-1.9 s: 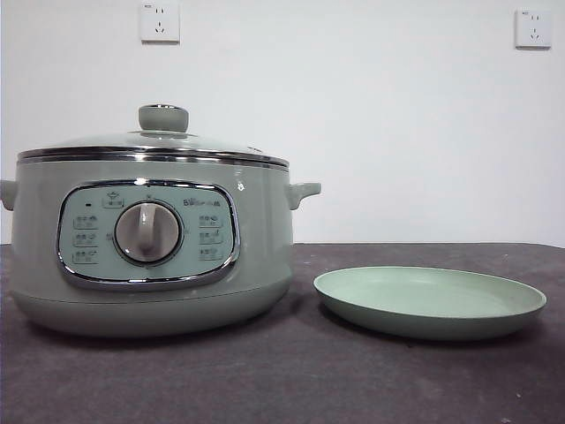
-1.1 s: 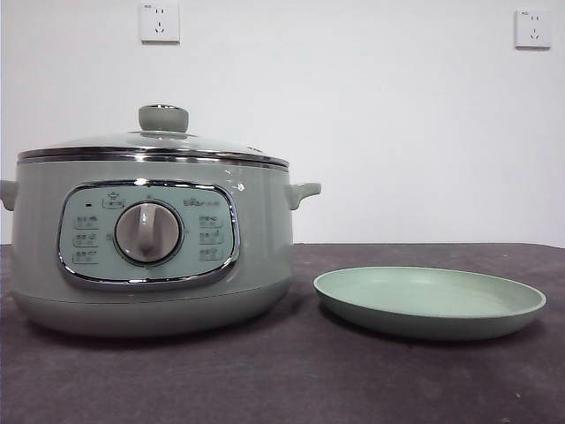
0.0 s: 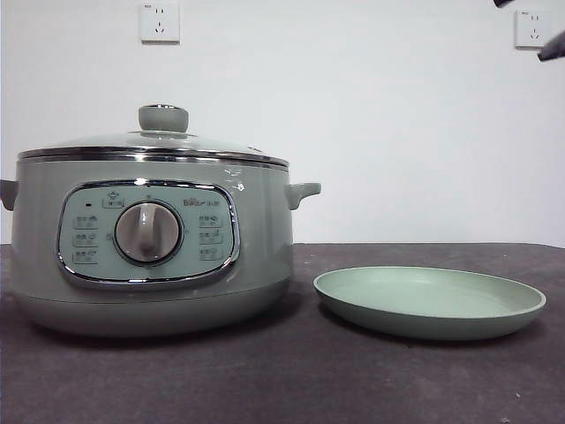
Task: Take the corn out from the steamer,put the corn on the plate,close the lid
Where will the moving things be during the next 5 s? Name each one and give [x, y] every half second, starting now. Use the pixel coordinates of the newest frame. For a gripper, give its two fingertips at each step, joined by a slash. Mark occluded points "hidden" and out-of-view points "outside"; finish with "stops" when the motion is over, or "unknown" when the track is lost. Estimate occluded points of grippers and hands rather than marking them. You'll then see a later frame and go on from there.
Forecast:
glass steamer lid with knob: [154, 142] [154, 142] [154, 142] [146, 128] [111, 67] [92, 32] hidden hidden hidden hidden hidden
yellow corn cob: hidden hidden hidden hidden hidden hidden hidden hidden hidden [194, 132] [317, 91]
left gripper: outside [49, 50]/[99, 5] [121, 99]/[174, 72] [135, 114]/[189, 99] [96, 46]/[138, 38] [74, 7]/[109, 4] outside outside outside outside outside
right gripper: [497, 4]/[539, 57] [494, 6]/[552, 76] [495, 7]/[553, 76] [485, 12]/[544, 79] [434, 18]/[491, 86] [326, 27]/[387, 92] [186, 72]/[257, 118] [134, 169]/[211, 186] [151, 238]/[198, 238] [169, 159]/[204, 149] [293, 104]/[325, 87]

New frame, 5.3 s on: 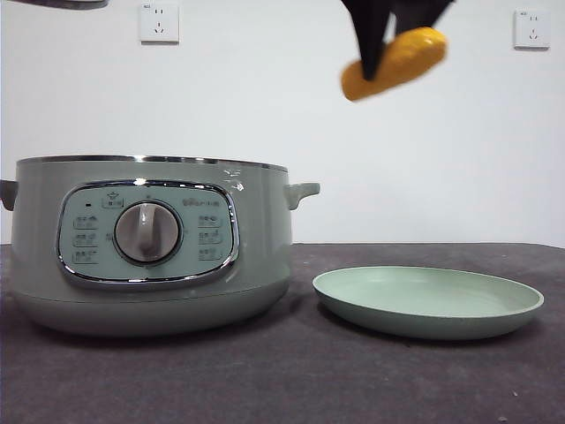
glass steamer lid with knob: [49, 0] [55, 0] [65, 1] [63, 2] [67, 8] [98, 41] [134, 101] [152, 137] [154, 142] stops
yellow corn cob: [394, 64] [445, 150] [434, 230] [429, 273] [440, 288] stops
left gripper: outside outside outside outside outside [95, 19]/[144, 19] [121, 71]/[168, 71] [144, 120]/[188, 116] [146, 128]/[191, 120] [106, 47]/[154, 31] [56, 38]/[96, 8]
right gripper: [368, 79]/[399, 58] [415, 167]/[448, 145] [405, 240]/[438, 225] [402, 281]/[434, 266] [403, 281]/[458, 273] [402, 204]/[482, 208] [432, 137]/[513, 145] [450, 123]/[533, 131] [451, 124]/[533, 132] [477, 118]/[538, 124] outside

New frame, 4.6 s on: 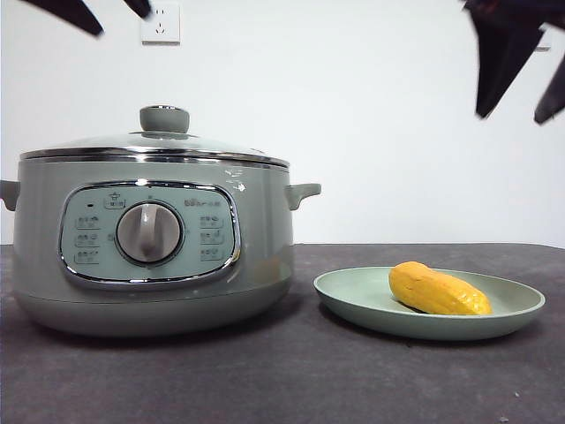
left gripper: [100, 34]/[147, 16] [49, 39]/[87, 7] [9, 46]/[39, 0] [11, 57]/[35, 0] outside outside outside outside outside outside outside

